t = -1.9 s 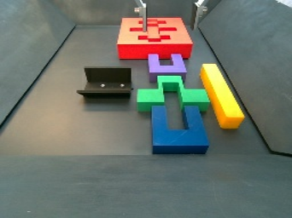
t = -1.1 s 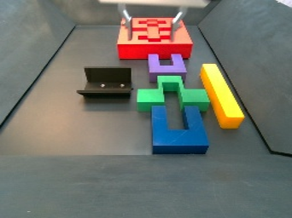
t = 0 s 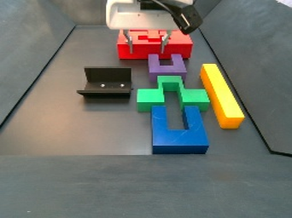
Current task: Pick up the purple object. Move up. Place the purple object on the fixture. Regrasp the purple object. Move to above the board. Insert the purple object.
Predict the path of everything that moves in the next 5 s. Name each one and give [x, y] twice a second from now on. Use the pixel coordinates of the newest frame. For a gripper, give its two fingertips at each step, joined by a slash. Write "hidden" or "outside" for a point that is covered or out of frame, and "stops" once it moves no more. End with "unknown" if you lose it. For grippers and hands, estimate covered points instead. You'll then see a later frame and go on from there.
purple U-shaped block: [167, 68] [167, 68] [167, 68] [167, 68] [167, 69] [166, 69] [165, 70] [167, 58] [154, 47] [138, 36] [124, 25]
gripper: [131, 51]/[159, 52] [137, 52]/[164, 52] [138, 57]/[164, 57] [143, 60]/[159, 60] [145, 59]/[156, 59] [144, 60]/[156, 60] [144, 60]/[156, 60] [144, 45]/[157, 45] [138, 41]/[151, 41] [120, 24]/[134, 27] [104, 6]/[119, 9]

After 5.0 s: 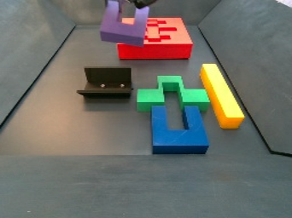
purple U-shaped block: [124, 25] [116, 17] [108, 26] [107, 46] [103, 57] [101, 64] [102, 68] [105, 70] stops
gripper: [104, 6]/[119, 9] outside/[110, 0] [85, 7]/[101, 9] [81, 30]/[97, 30] [77, 43]/[93, 42] [76, 51]/[92, 51] [77, 53]/[92, 53] [74, 56]/[102, 55] [70, 55]/[104, 53] [68, 46]/[101, 45] [66, 44]/[99, 42]

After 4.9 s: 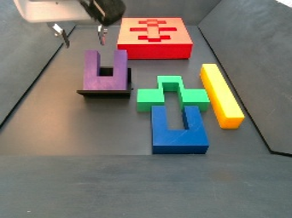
purple U-shaped block: [105, 71] [105, 71] [105, 71] [105, 71] [105, 71] [105, 71] [104, 71] [101, 71] [99, 71] stops
gripper: [66, 44]/[100, 42] [65, 40]/[98, 40] [63, 36]/[96, 38] [57, 29]/[92, 32] [61, 41]/[94, 44] [64, 48]/[96, 50] [68, 52]/[100, 54] [69, 57]/[101, 59] [75, 58]/[95, 59] [76, 56]/[91, 57] [78, 57]/[92, 58]

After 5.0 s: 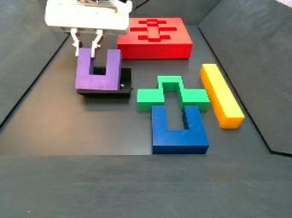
purple U-shaped block: [98, 70] [96, 66] [88, 29] hidden hidden hidden hidden hidden [149, 1] [149, 3] [151, 5]
gripper: [78, 57]/[92, 58] [78, 57]/[92, 58] [63, 12]/[81, 13] outside outside outside outside outside outside outside outside

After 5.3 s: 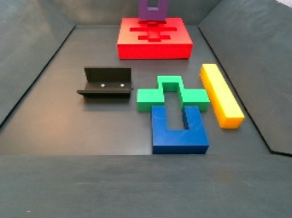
purple U-shaped block: [153, 5] [154, 8] [154, 9] [154, 8] [153, 8] [153, 9] [153, 10] [153, 10] [153, 10] [153, 12] [154, 15]
gripper: outside outside outside outside outside outside outside outside outside outside [138, 6]/[148, 6]

